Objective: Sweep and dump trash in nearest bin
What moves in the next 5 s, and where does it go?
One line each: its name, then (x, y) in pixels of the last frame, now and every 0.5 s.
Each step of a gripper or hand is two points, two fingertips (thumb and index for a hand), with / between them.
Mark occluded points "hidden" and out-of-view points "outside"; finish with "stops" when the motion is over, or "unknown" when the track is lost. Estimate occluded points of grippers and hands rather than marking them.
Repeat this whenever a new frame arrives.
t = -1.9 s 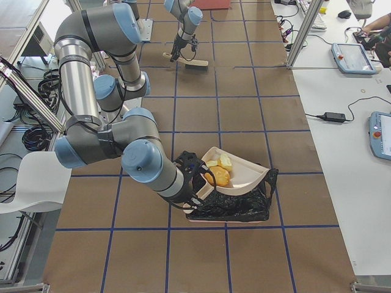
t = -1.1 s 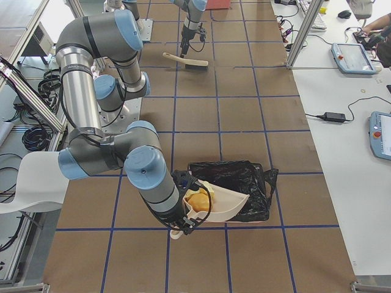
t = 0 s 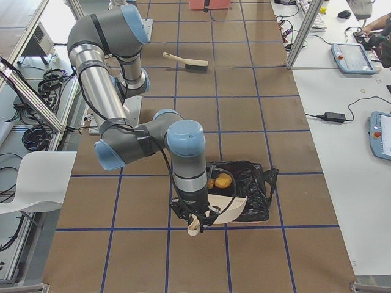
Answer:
beige dustpan: (222, 209) (225, 205) (228, 200) (237, 183) (251, 155) (263, 132) (266, 114) (261, 98) (256, 84) (251, 74) (247, 64)
human hand: (365, 34)/(360, 32) (357, 28)/(352, 26) (349, 22)/(343, 19) stops
robot's left gripper: (206, 7)/(206, 15) outside/(202, 6) outside/(202, 3) outside/(200, 0) stops
robot's right gripper: (192, 229)/(202, 232) (210, 224)/(220, 225) (223, 220)/(234, 219) (225, 203)/(237, 202) (227, 161)/(238, 163) (232, 136)/(241, 139) (240, 111)/(246, 114) (236, 92)/(240, 96) (228, 74)/(231, 77) (224, 62)/(226, 65) (222, 57)/(224, 61)

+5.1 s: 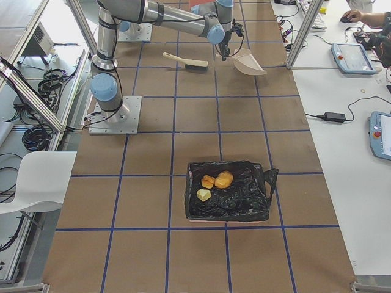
robot's right gripper: (222, 57)/(223, 60) (222, 56)/(223, 59) (220, 55)/(221, 59) (220, 55)/(221, 59) (224, 51)/(226, 60) (229, 53)/(232, 64) (221, 41)/(224, 53) (211, 35)/(213, 47) (214, 36)/(215, 48) stops

